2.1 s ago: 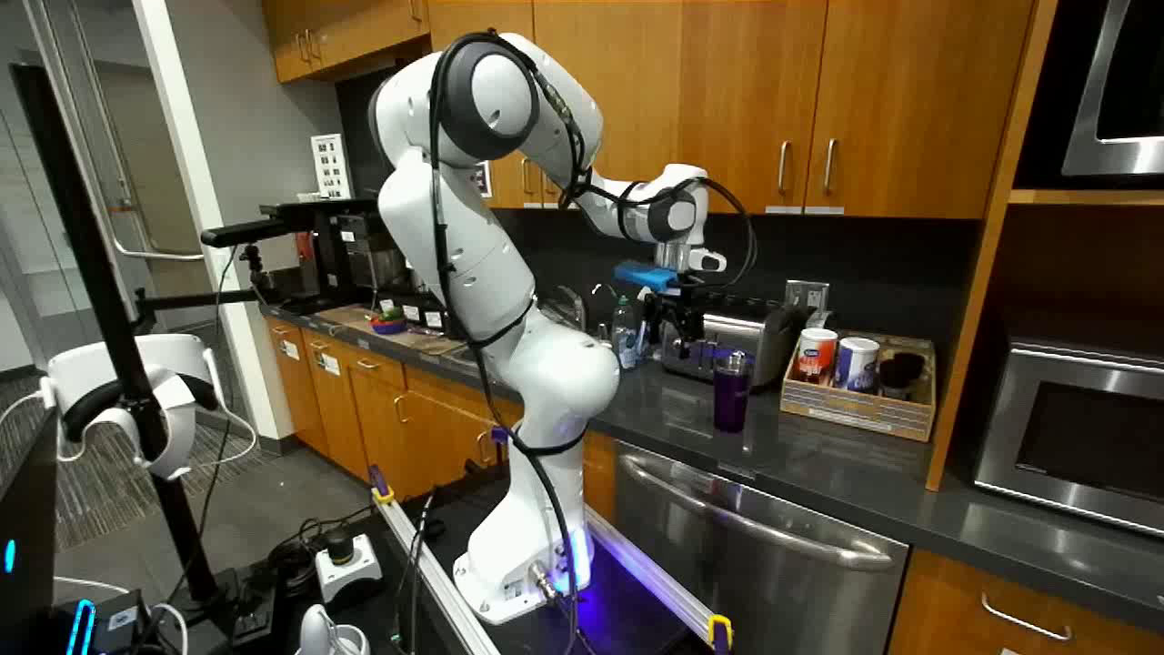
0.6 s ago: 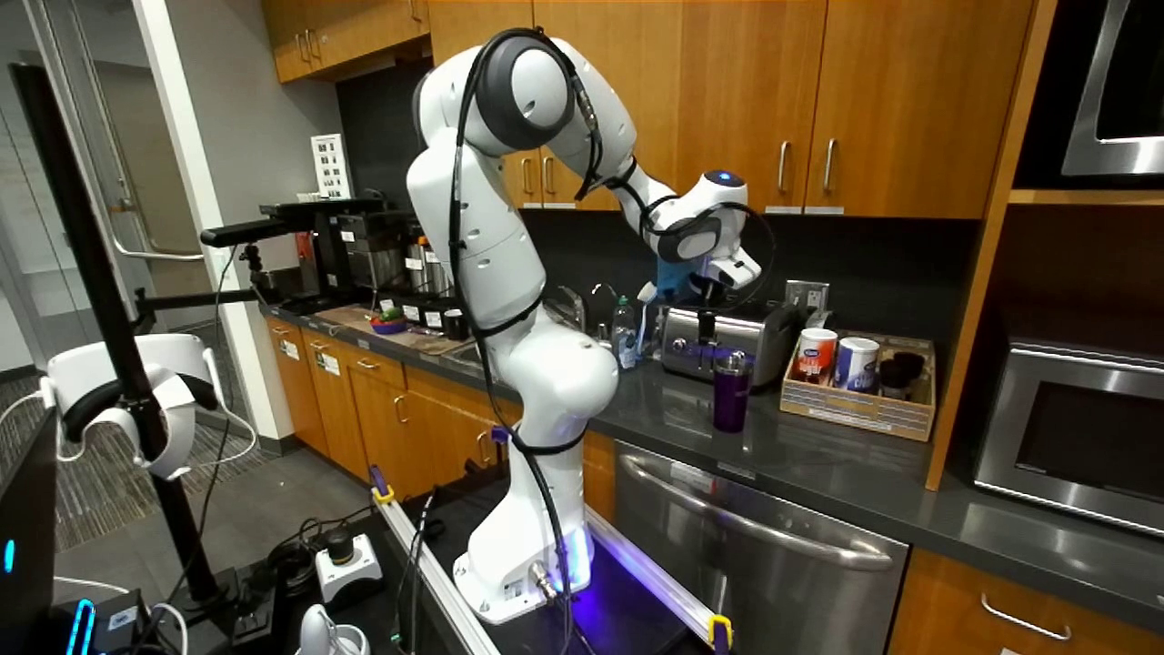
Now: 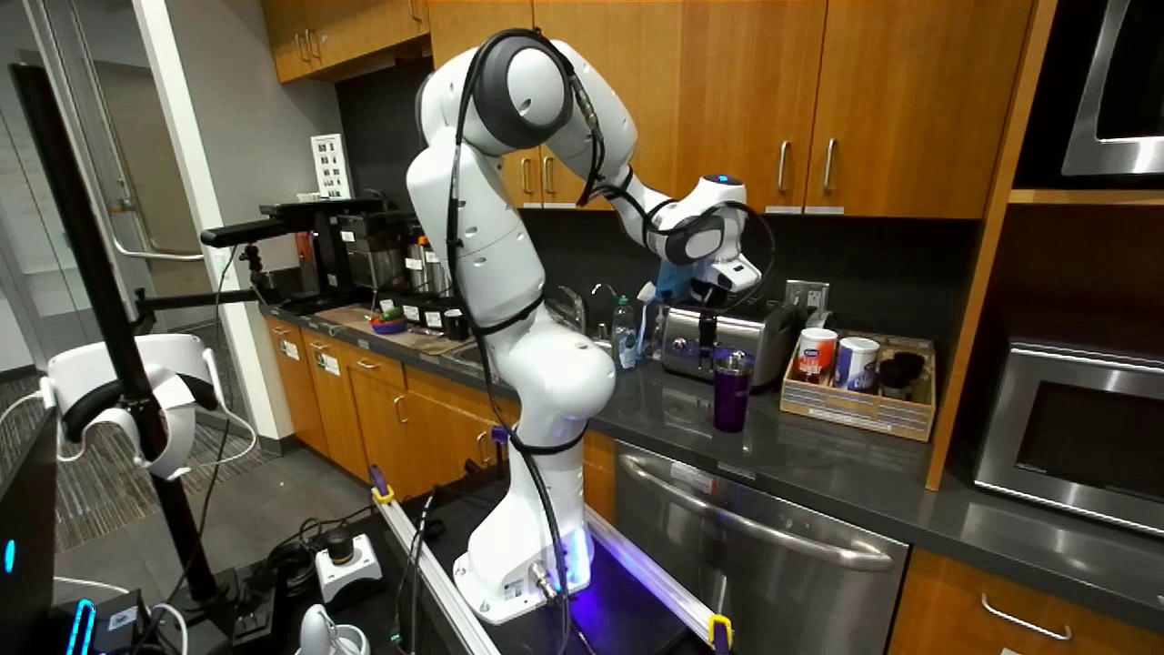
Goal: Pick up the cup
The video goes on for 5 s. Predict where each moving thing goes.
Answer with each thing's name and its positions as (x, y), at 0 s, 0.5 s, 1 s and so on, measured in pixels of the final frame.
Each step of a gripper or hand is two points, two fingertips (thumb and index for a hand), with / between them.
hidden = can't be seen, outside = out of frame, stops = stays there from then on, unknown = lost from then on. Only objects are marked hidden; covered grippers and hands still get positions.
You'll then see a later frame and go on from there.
gripper: (705, 357)/(706, 333) (695, 370)/(698, 352) (693, 355)/(696, 335) (708, 337)/(709, 314) (706, 346)/(709, 325) (717, 352)/(728, 334) stops

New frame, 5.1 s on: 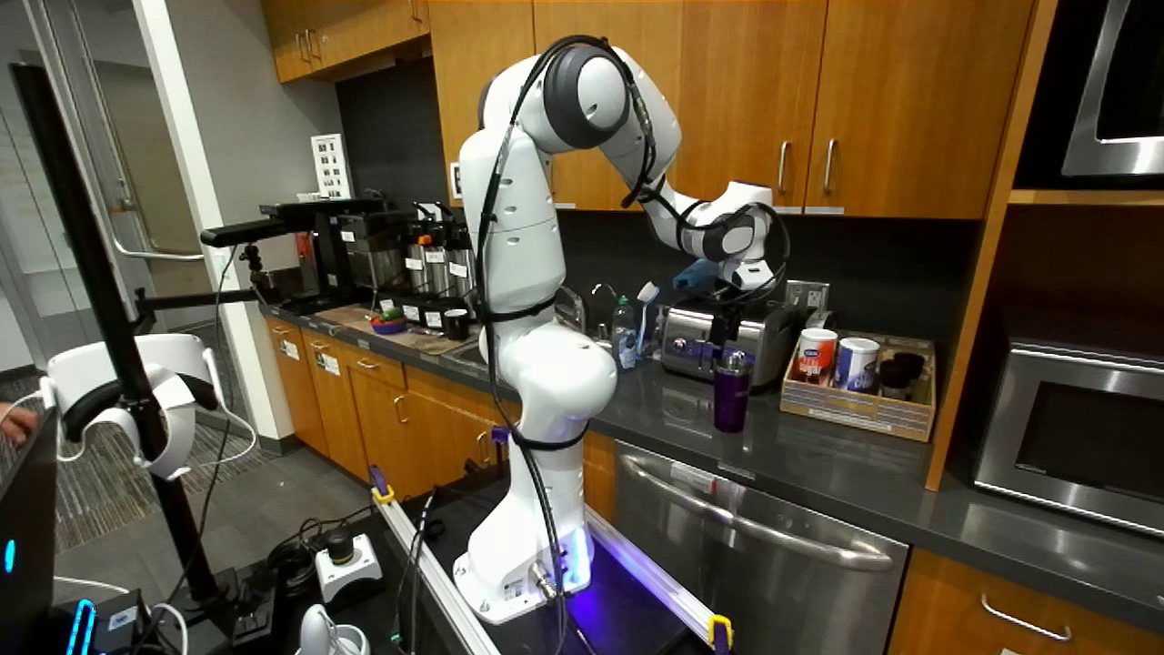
purple tumbler cup: (731, 393) (731, 393) (731, 393) (731, 393) (731, 393) (731, 393) (731, 393) (726, 393) (710, 401) stops
human hand: (22, 433)/(36, 418) (7, 412)/(17, 446) (3, 408)/(11, 453) (2, 408)/(9, 454) (2, 408)/(9, 455) outside outside outside outside outside outside
gripper: (718, 358)/(732, 341) (719, 359)/(734, 343) (727, 378)/(748, 366) (728, 378)/(749, 366) (727, 379)/(745, 366) (730, 381)/(747, 368) (729, 381)/(747, 368) (707, 387)/(716, 377) (692, 385)/(690, 374) stops

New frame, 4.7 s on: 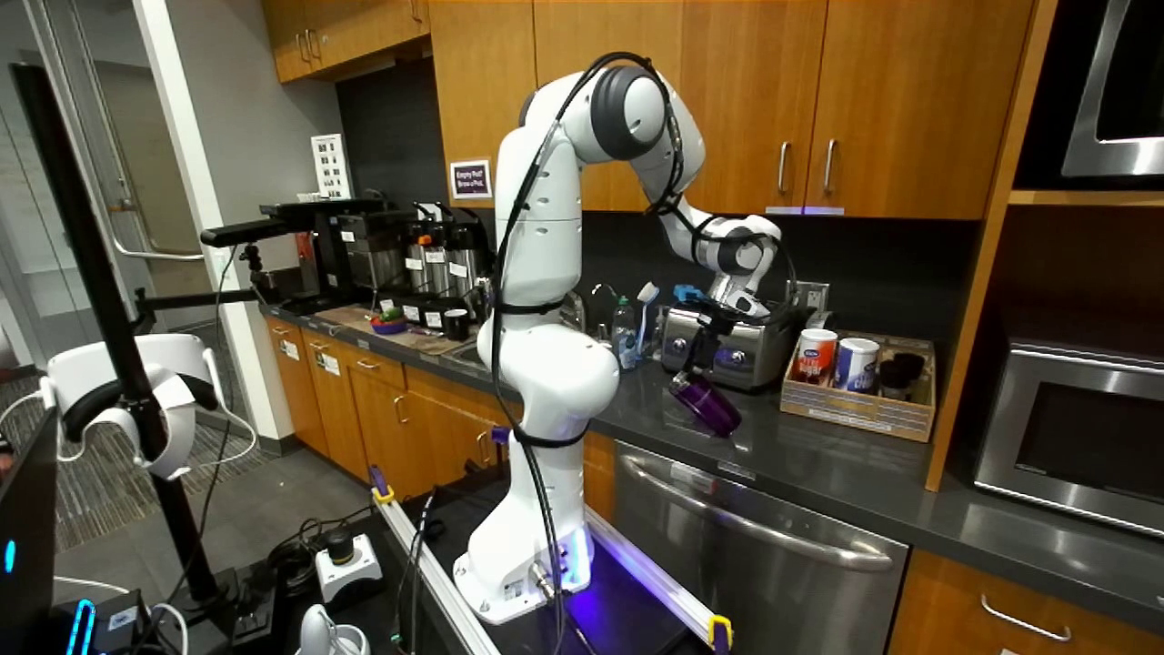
purple tumbler cup: (706, 404) (707, 404) (709, 404) (710, 403) (717, 397) (724, 391) (727, 391) (732, 391) stops
gripper: (691, 382)/(686, 373) (690, 383)/(686, 373) (692, 383)/(688, 373) (694, 383)/(689, 372) (704, 375)/(709, 359) (719, 371)/(734, 351) (740, 379)/(762, 355) (765, 420)/(796, 400) (719, 416)/(735, 402) (708, 405)/(705, 392) (713, 375)/(702, 366)

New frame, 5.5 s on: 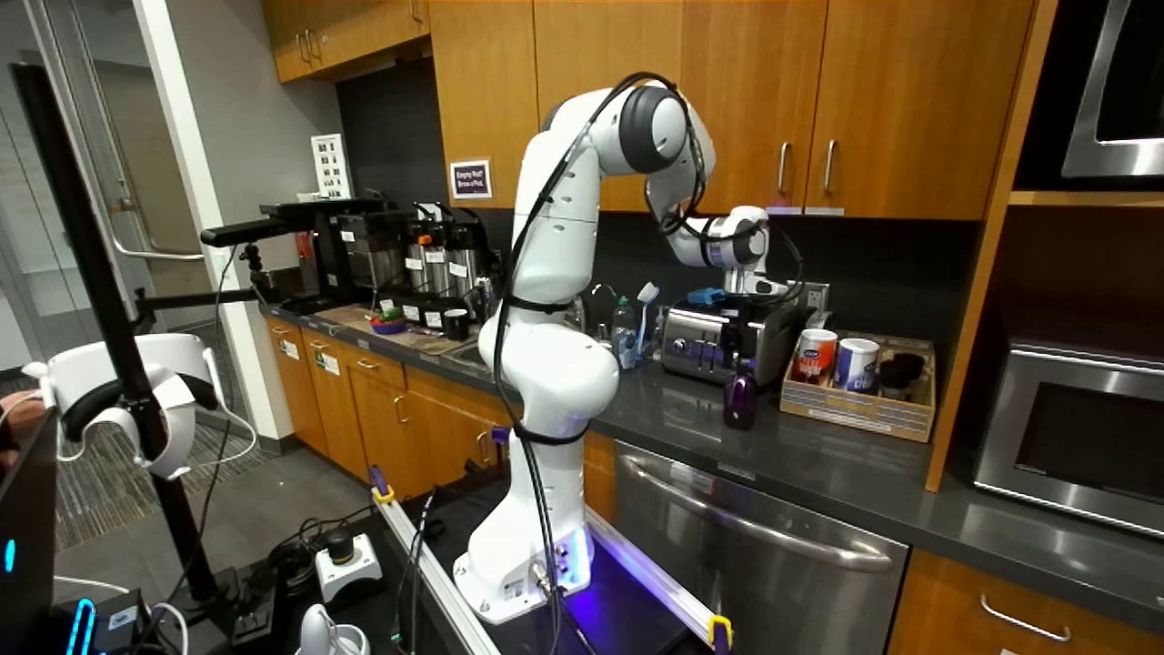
human hand: (33, 393)/(42, 409) (20, 374)/(30, 393) (7, 355)/(18, 377) outside outside outside outside outside outside outside outside
gripper: (742, 375)/(728, 369) (753, 381)/(728, 375) (762, 388)/(727, 386) (767, 392)/(726, 395) (755, 389)/(715, 392) (750, 395)/(711, 393) (750, 396)/(710, 393) (747, 368)/(709, 369) (745, 369)/(708, 371) (748, 381)/(711, 381) (749, 386)/(712, 386)

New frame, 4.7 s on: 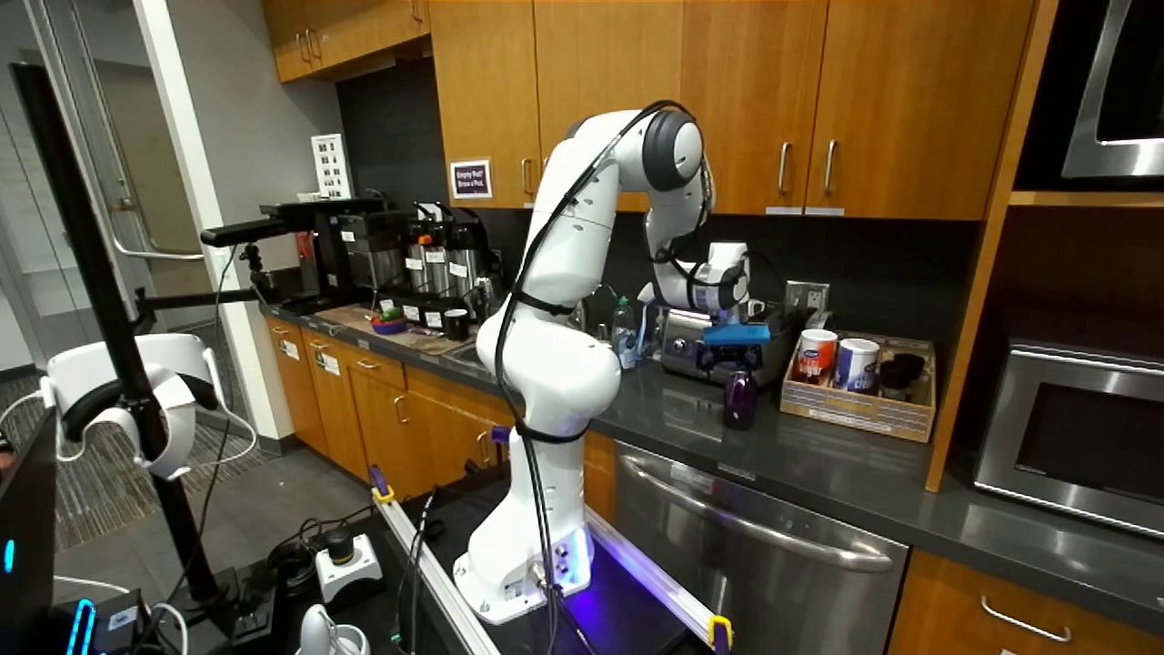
purple tumbler cup: (740, 393) (740, 393) (737, 393) (733, 393) (731, 393) (728, 393) (716, 391) (700, 384) (689, 373) (686, 364) (684, 354)
gripper: (748, 383)/(711, 384) (751, 387)/(714, 386) (754, 393)/(717, 392) (753, 398)/(716, 396) (754, 401)/(716, 399) (746, 394)/(711, 394) (726, 398)/(696, 397) (709, 384)/(684, 383) (690, 366)/(671, 368) (679, 348)/(668, 358) (677, 329)/(670, 345)

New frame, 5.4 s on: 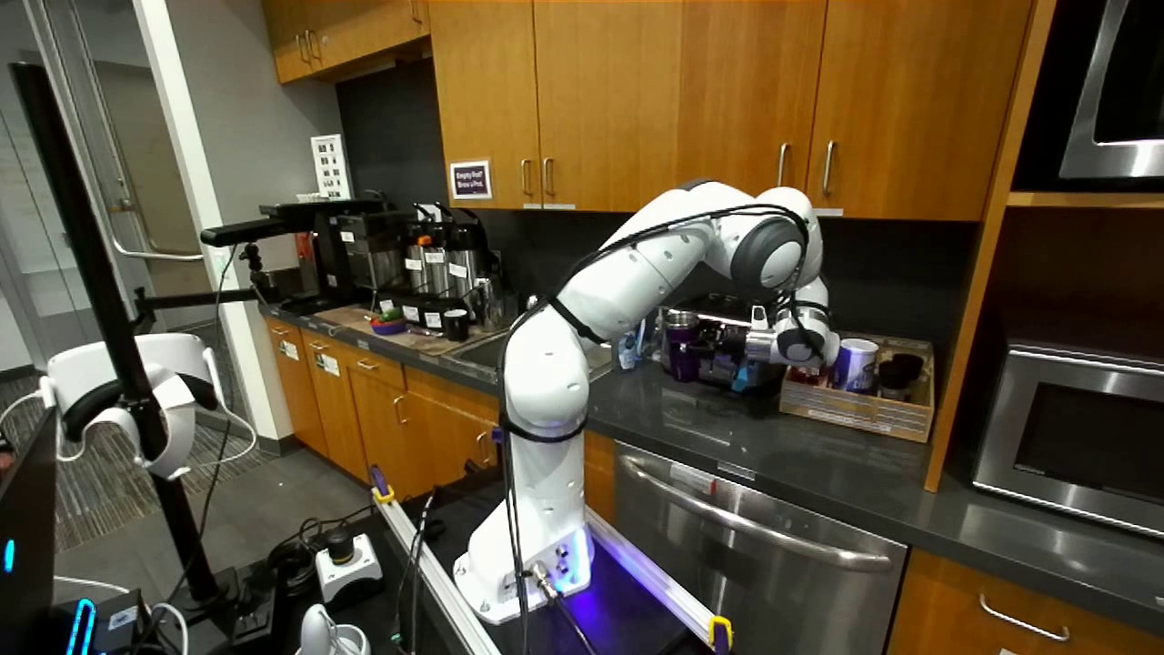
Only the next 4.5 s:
purple tumbler cup: (682, 346) (687, 354) (693, 362) (694, 373) stops
gripper: (677, 326)/(670, 343) (675, 333)/(668, 349) (691, 342)/(679, 354) (693, 357)/(679, 367) (693, 357)/(679, 367) (696, 361)/(681, 371) (697, 363)/(681, 373) (697, 364)/(681, 373) (700, 367)/(684, 376) (720, 370)/(701, 380)

